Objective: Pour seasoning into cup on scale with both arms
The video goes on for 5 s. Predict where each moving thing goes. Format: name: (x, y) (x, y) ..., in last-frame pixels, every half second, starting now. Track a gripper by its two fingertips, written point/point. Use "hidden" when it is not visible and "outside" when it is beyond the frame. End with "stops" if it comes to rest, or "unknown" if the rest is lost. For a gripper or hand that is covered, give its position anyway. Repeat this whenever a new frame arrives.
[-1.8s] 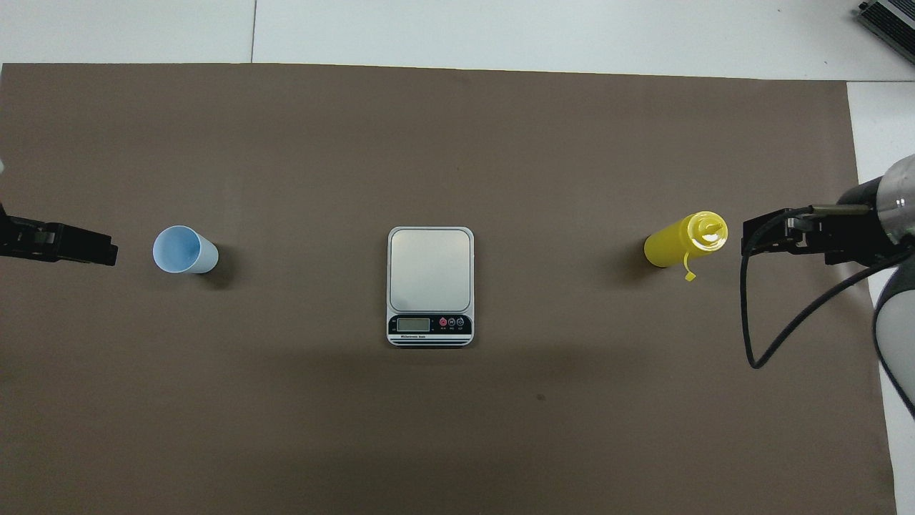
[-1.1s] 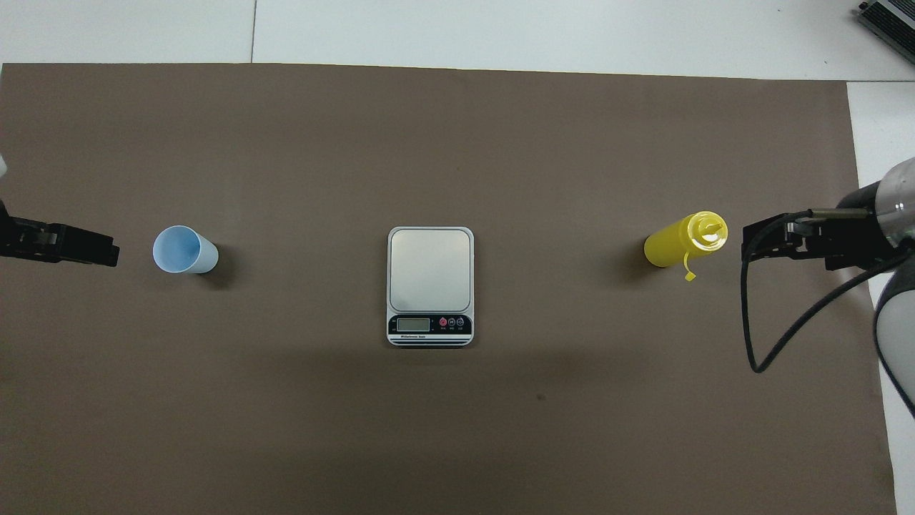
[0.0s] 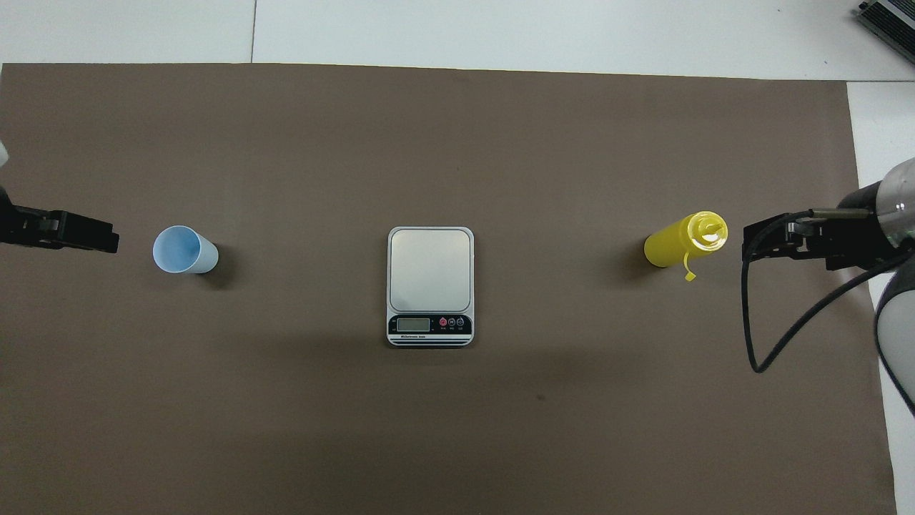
light blue cup: (184, 250) (184, 250) (184, 250) (184, 250) (184, 250) (185, 250) (175, 238) (256, 222) (313, 222) (393, 241) (415, 250)
robot's left gripper: (107, 239)/(29, 235) (135, 226)/(71, 229) (151, 228)/(94, 237) (171, 239)/(119, 250) (183, 247)/(133, 259) (168, 254)/(158, 256) (145, 226)/(143, 227) (236, 216)/(234, 216) (330, 232)/(328, 232) (389, 249)/(387, 249) (400, 254)/(398, 255)

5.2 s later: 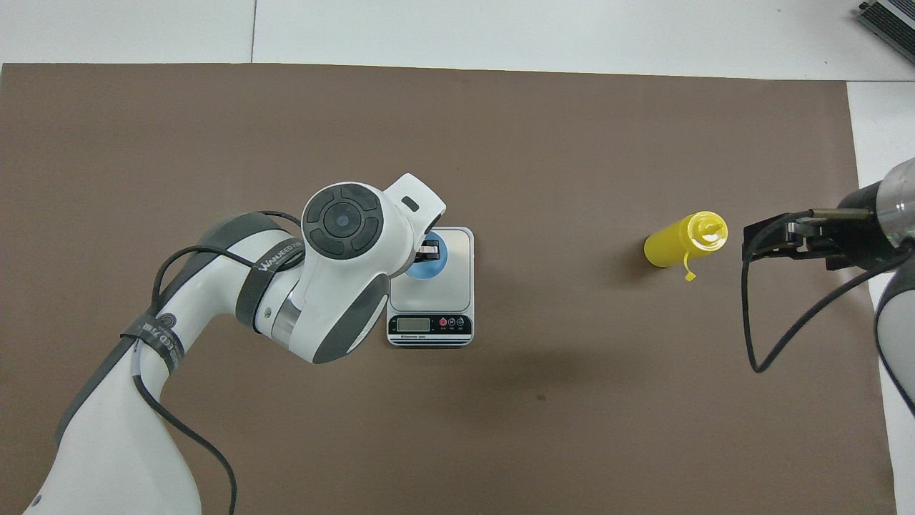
robot's left gripper: (401, 251)/(400, 251) (403, 250)/(401, 250) (402, 250)/(400, 250) (410, 249)/(393, 250) (396, 223)/(341, 231) (314, 206)/(253, 212) (205, 216)/(138, 212) (101, 247)/(28, 235) (45, 256)/outside (48, 253)/outside (53, 246)/outside
robot's right gripper: (829, 259)/(749, 252) (829, 259)/(749, 252) (829, 259)/(749, 252) (829, 259)/(749, 252) (829, 259)/(749, 252) (829, 259)/(749, 252) (833, 259)/(753, 251) (835, 257)/(755, 250) (849, 244)/(778, 253) (830, 233)/(780, 262) (791, 240)/(763, 280)

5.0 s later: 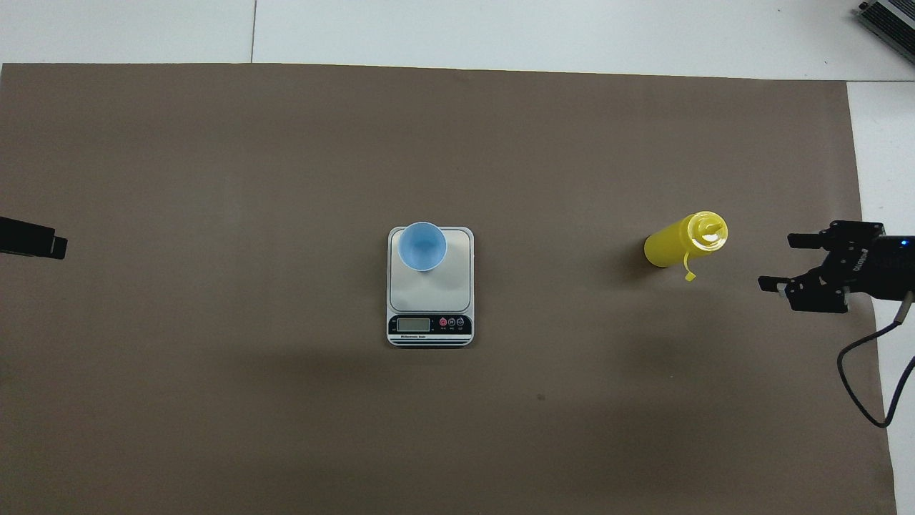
yellow squeeze bottle: (685, 239) (685, 239) (685, 239) (685, 239) (685, 239) (685, 239) (685, 239) (683, 237) (675, 222) (654, 206) (641, 199)
robot's left gripper: (53, 246)/outside (65, 249)/outside (69, 252)/outside (71, 252)/outside (72, 252)/outside (74, 255)/outside (81, 257)/(1, 252) (79, 258)/outside (78, 258)/outside (79, 257)/outside (72, 257)/outside
robot's right gripper: (792, 240)/(763, 280) (752, 241)/(732, 285) (731, 244)/(713, 289) (714, 242)/(697, 285) (708, 234)/(689, 276) (695, 228)/(675, 269) (688, 218)/(667, 258) (678, 220)/(663, 248) (669, 208)/(656, 230) (636, 189)/(624, 214) (619, 187)/(608, 215)

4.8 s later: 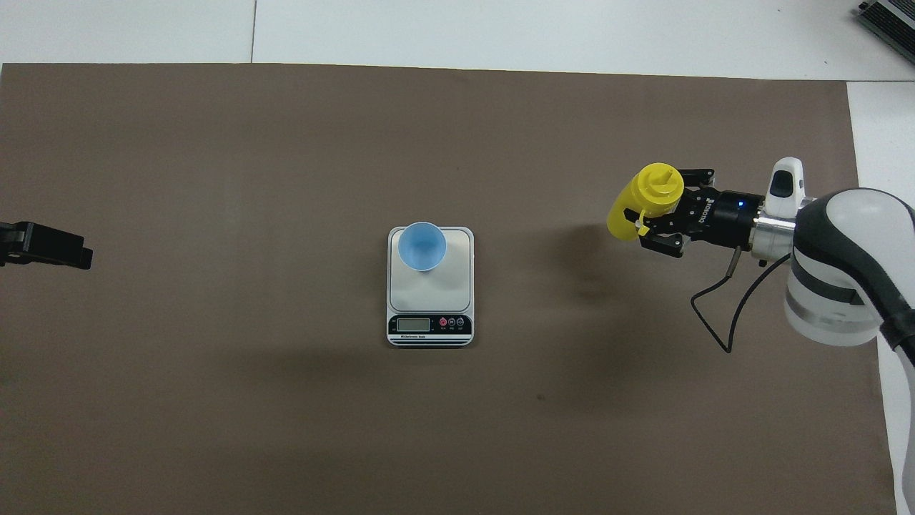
yellow squeeze bottle: (645, 200) (632, 196) (612, 196) (570, 204) (543, 207) (525, 205) (515, 204) (525, 193) (514, 198) stops
robot's right gripper: (625, 183)/(613, 209) (612, 182)/(601, 211) (616, 184)/(602, 215) (573, 189)/(562, 220) (535, 189)/(531, 221) (525, 186)/(527, 217) (513, 187)/(520, 217) (521, 174)/(532, 202) (509, 178)/(522, 206) stops

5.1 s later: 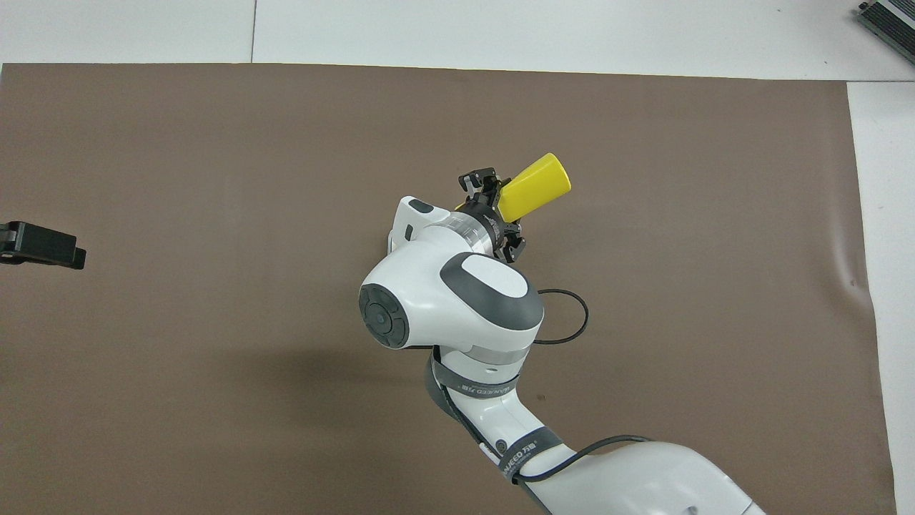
yellow squeeze bottle: (512, 200) (510, 203) (508, 202) (508, 195) (536, 193) (565, 200) (606, 195) (638, 195) (667, 200) (700, 214) (701, 225)
robot's right gripper: (507, 180)/(519, 208) (507, 185)/(517, 213) (505, 183)/(516, 211) (501, 174)/(510, 204) (535, 172)/(534, 205) (565, 183)/(556, 215) (608, 188)/(592, 214) (639, 182)/(616, 199) (670, 190)/(645, 198) (704, 203)/(678, 212) (705, 212)/(677, 222)

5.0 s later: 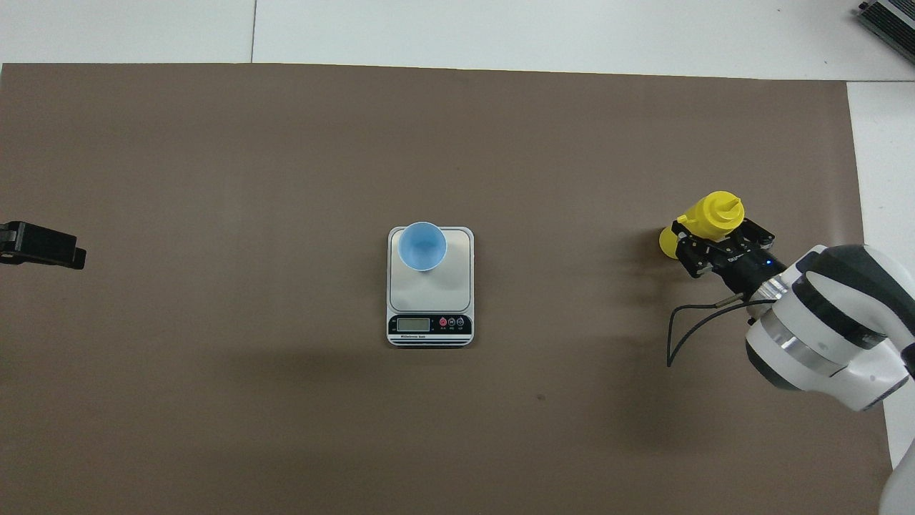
robot's right gripper: (705, 212)/(677, 222) (721, 221)/(676, 236) (734, 229)/(687, 245) (738, 228)/(689, 250) (726, 246)/(681, 276) (736, 248)/(697, 286) (755, 245)/(726, 291) (787, 206)/(763, 259) (829, 171)/(796, 221) (810, 164)/(758, 199) (819, 186)/(747, 209)

